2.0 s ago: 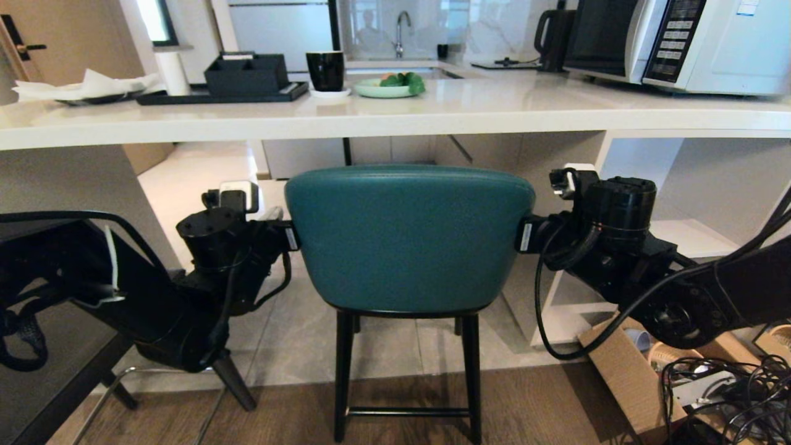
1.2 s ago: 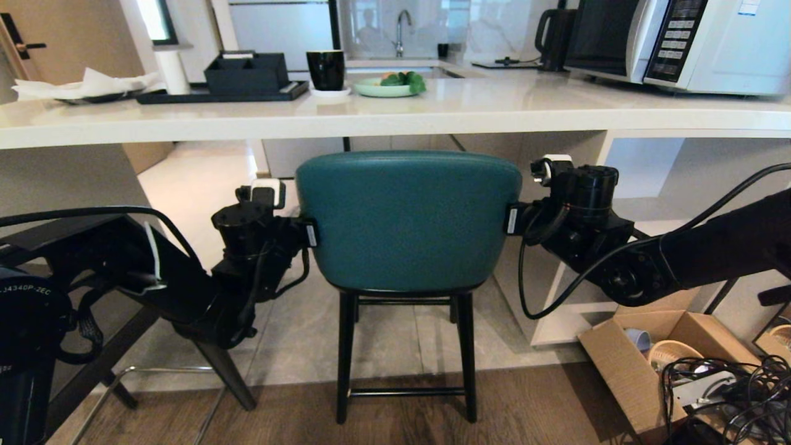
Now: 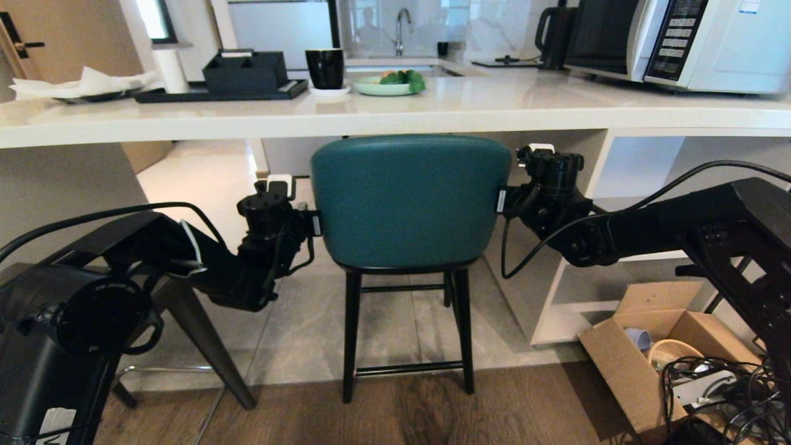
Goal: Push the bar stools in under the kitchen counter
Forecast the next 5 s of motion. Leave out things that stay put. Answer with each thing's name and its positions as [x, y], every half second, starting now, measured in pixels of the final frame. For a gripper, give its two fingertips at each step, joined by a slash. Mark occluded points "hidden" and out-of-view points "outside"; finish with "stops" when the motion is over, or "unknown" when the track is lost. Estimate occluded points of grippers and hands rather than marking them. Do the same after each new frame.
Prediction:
teal bar stool: [410, 258] [410, 258] [410, 258] [410, 258] [410, 258] [410, 258] [410, 258] [409, 253] [407, 241] [404, 224] [408, 221]
gray bar stool: [74, 383] [74, 383] [74, 383] [74, 383] [74, 383] [74, 383] [74, 383] [81, 378] [95, 365] [114, 343] [121, 341]
robot's left gripper: [307, 198]/[309, 198] [293, 205]/[295, 205] [218, 207]/[220, 207] [50, 236]/[53, 236] outside outside outside stops
robot's right gripper: [512, 184]/[513, 184] [537, 187]/[538, 187] [619, 174]/[620, 174] outside outside outside outside stops

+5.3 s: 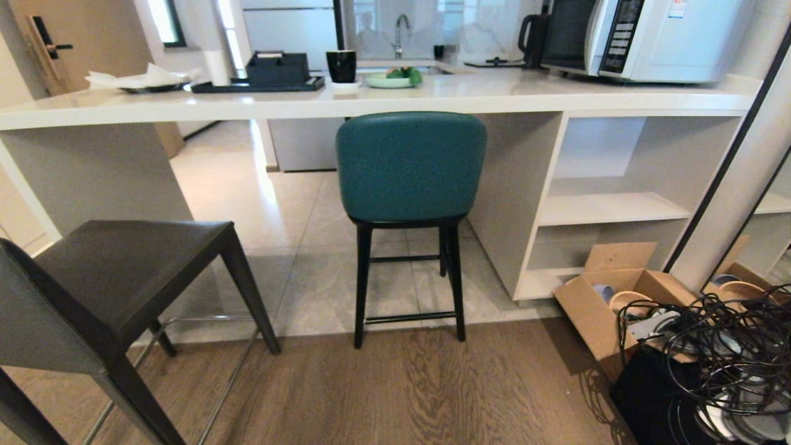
teal bar stool: [410, 220] [448, 220] [480, 220] [511, 220] [541, 219] [567, 219] [585, 218] [602, 218] [615, 218] stops
gray bar stool: [125, 339] [151, 337] [176, 337] [203, 337] [235, 336] [276, 336] [313, 335] [350, 334] [377, 334] stops
robot's left gripper: outside outside outside outside outside outside outside outside outside [129, 285]/[131, 285] [200, 269]/[202, 270]
robot's right gripper: outside outside outside outside outside outside outside outside outside [775, 266]/[776, 266] [602, 231]/[603, 231]

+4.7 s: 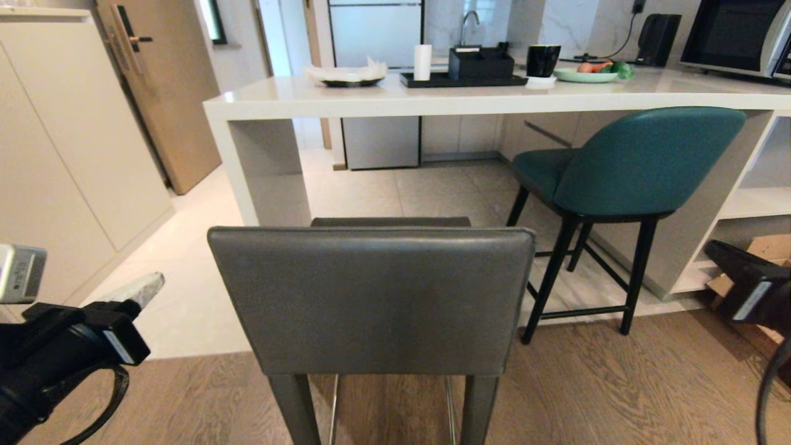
teal bar stool: [615, 218] [615, 218] [615, 218] [615, 218] [615, 218] [615, 218] [615, 218] [615, 218] [621, 222] [635, 231] [662, 251]
gray bar stool: [377, 334] [377, 334] [378, 334] [381, 327] [386, 316] [393, 307] stops
robot's left gripper: [162, 268]/[164, 268] [210, 271]/[212, 271] [246, 265]/[247, 265] [270, 272]/[272, 272] [289, 267]/[291, 268] [298, 247]/[299, 247] [305, 225]/[307, 225] [300, 220]/[302, 220] stops
robot's right gripper: [704, 238]/[706, 238] [580, 233]/[581, 233] [533, 243]/[535, 243] [507, 240]/[508, 240] [504, 216]/[506, 216] [508, 229]/[509, 229] [505, 231]/[506, 231] [504, 220]/[505, 220] stops

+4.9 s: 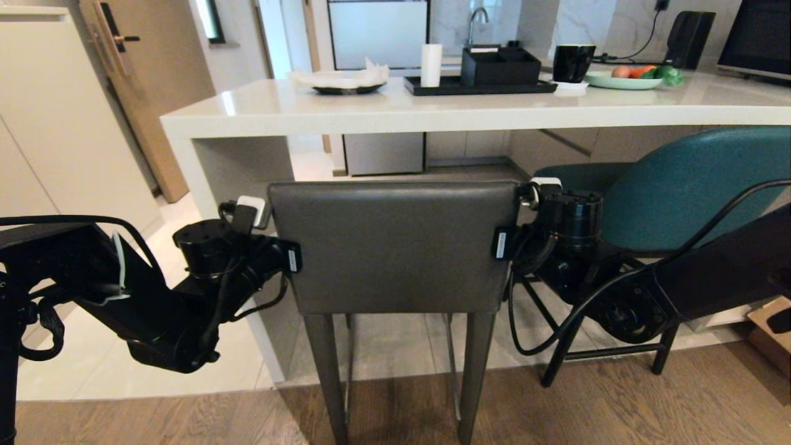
teal bar stool: [658, 247] [679, 275] [685, 288] stops
robot's left gripper: [299, 221]/[301, 221] [299, 220]/[301, 221] [302, 222]/[303, 222] [298, 227]/[300, 227] [273, 249]/[275, 250] [212, 252]/[214, 253] [56, 275]/[58, 276] outside outside outside outside
robot's right gripper: [505, 220]/[506, 220] [508, 219]/[509, 219] [513, 218]/[514, 218] [522, 217]/[523, 217] [544, 231]/[545, 231] [638, 206]/[640, 207] outside outside outside outside outside

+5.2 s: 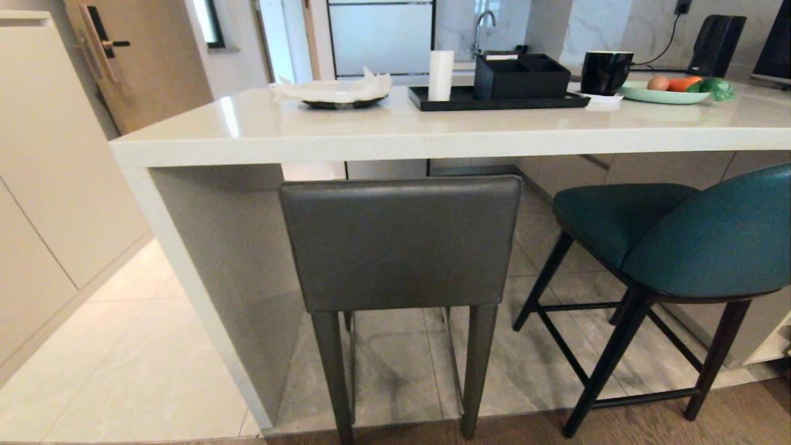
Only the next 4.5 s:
teal bar stool: [686, 290] [686, 290] [686, 290] [684, 289] [660, 264] [652, 258] [632, 255] [601, 258] [588, 268] [576, 293]
gray bar stool: [400, 299] [400, 299] [400, 299] [400, 298] [399, 277] [396, 272] [349, 272] [304, 272] [294, 279] [299, 300]

